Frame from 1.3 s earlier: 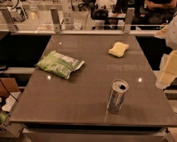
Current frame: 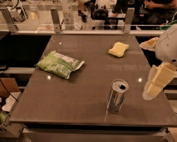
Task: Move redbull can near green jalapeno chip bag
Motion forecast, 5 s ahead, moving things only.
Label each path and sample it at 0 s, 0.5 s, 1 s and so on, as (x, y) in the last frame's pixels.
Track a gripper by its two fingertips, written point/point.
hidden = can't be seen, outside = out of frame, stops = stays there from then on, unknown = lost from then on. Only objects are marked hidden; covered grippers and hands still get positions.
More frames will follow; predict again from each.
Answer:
silver and blue Red Bull can: (117, 96) (117, 96) (117, 96) (117, 95) (116, 93) (115, 91) (110, 82) (104, 71) (97, 66) (91, 63) (87, 64)
robot gripper with yellow fingers: (146, 97)/(140, 46) (136, 107)/(128, 54) (130, 113)/(120, 60) (124, 113)/(116, 65) (118, 104)/(112, 70) (111, 95)/(108, 75) (104, 83)/(103, 69) (97, 72)/(97, 58) (90, 65)/(91, 53) (85, 62)/(86, 50) (81, 62)/(83, 51)

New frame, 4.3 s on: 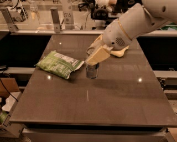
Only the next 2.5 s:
silver and blue Red Bull can: (93, 63) (89, 64) (85, 64) (81, 65) stops
robot gripper with yellow fingers: (86, 62)/(88, 50) (83, 62)/(84, 51) (79, 62)/(80, 51) (75, 64)/(77, 52) (74, 65)/(76, 52) (73, 66)/(76, 50)

